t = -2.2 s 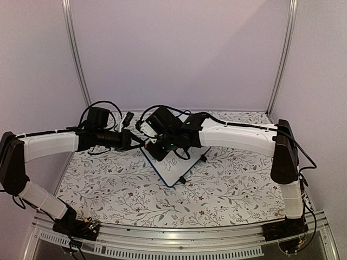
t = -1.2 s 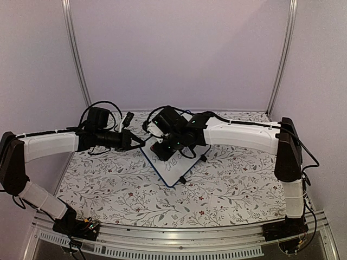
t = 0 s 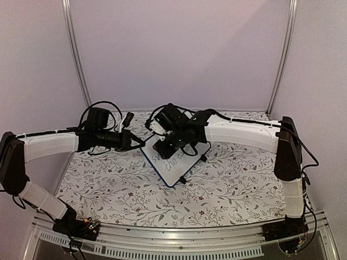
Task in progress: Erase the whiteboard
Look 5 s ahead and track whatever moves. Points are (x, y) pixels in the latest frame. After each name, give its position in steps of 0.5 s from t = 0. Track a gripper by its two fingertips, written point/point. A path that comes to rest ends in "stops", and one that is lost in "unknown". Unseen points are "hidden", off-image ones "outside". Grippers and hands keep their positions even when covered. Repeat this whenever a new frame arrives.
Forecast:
red and black eraser: (160, 151) (157, 148) (163, 153) (161, 146) (165, 149) (165, 147) (163, 142) (157, 144) (162, 144) (169, 142) (176, 141)
robot's right gripper: (160, 150)/(163, 147) (157, 146)/(160, 143) (164, 153)/(167, 150) (161, 144)/(165, 141) (165, 148)/(168, 145) (166, 147)/(170, 144) (162, 140)/(166, 137) (156, 144)/(160, 141) (156, 144)/(160, 140) (165, 136)/(169, 134) (173, 139)/(177, 136)

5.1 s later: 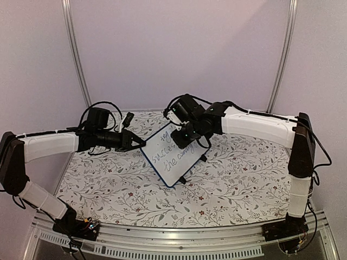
blue-framed whiteboard: (176, 148) (176, 148) (176, 148) (176, 148) (176, 148) (176, 148) (176, 149) (178, 152) (180, 159) (181, 161) (182, 163)
red and black eraser: (177, 140) (198, 142) (202, 142) (205, 141) (206, 142) (205, 143) (205, 142) (205, 141) (200, 141) (186, 147) (174, 153)
robot's left gripper: (144, 145)/(146, 144) (138, 144)/(146, 140) (140, 117)/(151, 112) (148, 131)/(155, 129) (151, 132)/(156, 131) (154, 134)/(157, 134) (158, 137)/(158, 137) (159, 140)/(159, 140) (161, 147)/(162, 147) (161, 150)/(162, 150) (159, 148)/(160, 148)
robot's right gripper: (177, 139)/(181, 136) (197, 141)/(202, 138) (202, 141)/(206, 138) (205, 140)/(210, 138) (204, 141)/(209, 139) (204, 142)/(209, 140) (203, 141)/(208, 138) (204, 141)/(209, 138) (193, 140)/(198, 137) (176, 154)/(180, 150) (172, 152)/(176, 149)

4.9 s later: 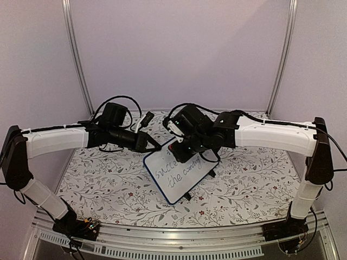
red and black eraser: (176, 152) (172, 155) (173, 158) (171, 160) (168, 164) (170, 170) (165, 163) (183, 165) (180, 163) (176, 161) (175, 160)
robot's right gripper: (174, 152)/(179, 149) (170, 154)/(175, 151) (172, 158)/(176, 155) (173, 161)/(177, 158) (167, 165)/(171, 161) (169, 169)/(173, 166) (164, 161)/(168, 157) (183, 163)/(186, 160) (176, 157)/(180, 153) (175, 161)/(179, 157) (173, 158)/(177, 154)

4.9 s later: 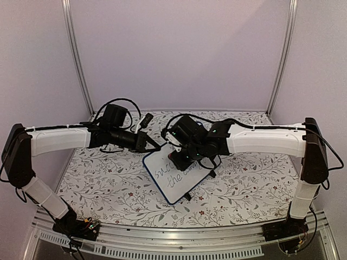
red and black eraser: (176, 161) (169, 153) (177, 162) (178, 161) (180, 159) (181, 161) (179, 158) (183, 163) (177, 155) (179, 165) (173, 168)
robot's right gripper: (175, 160)/(179, 157) (168, 151)/(172, 148) (177, 163)/(181, 159) (175, 151)/(179, 147) (180, 160)/(184, 157) (182, 162)/(186, 159) (177, 157)/(181, 154) (183, 162)/(187, 159) (176, 155)/(180, 152) (179, 164)/(183, 161) (172, 169)/(176, 166)

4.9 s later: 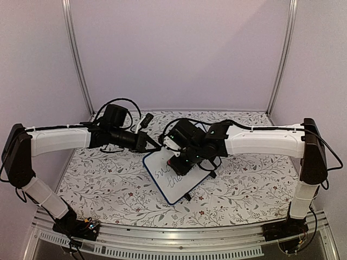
red and black eraser: (175, 167) (168, 174) (162, 176) (166, 174) (172, 167) (179, 158) (185, 152) (188, 148) (194, 146) (197, 150) (193, 154)
robot's right gripper: (173, 167)/(177, 164) (167, 174)/(170, 171) (161, 175)/(164, 171) (166, 172)/(170, 168) (172, 165)/(176, 162) (179, 158)/(183, 155) (184, 152)/(188, 149) (188, 148)/(192, 145) (194, 144)/(198, 142) (197, 149)/(201, 147) (190, 155)/(194, 152)

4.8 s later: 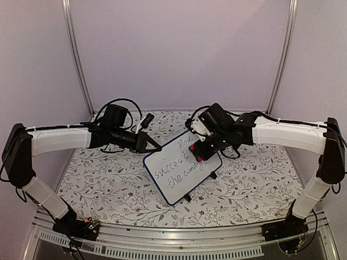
red and black eraser: (196, 153) (190, 155) (190, 156) (190, 157) (187, 153) (187, 154) (189, 158) (186, 152) stops
robot's right gripper: (194, 153)/(198, 150) (188, 156)/(192, 153) (188, 156)/(192, 153) (188, 158)/(192, 155) (187, 155)/(191, 152) (184, 151)/(188, 149) (189, 159)/(193, 156) (183, 150)/(187, 147) (183, 149)/(187, 146) (188, 152)/(192, 149) (182, 147)/(186, 144)

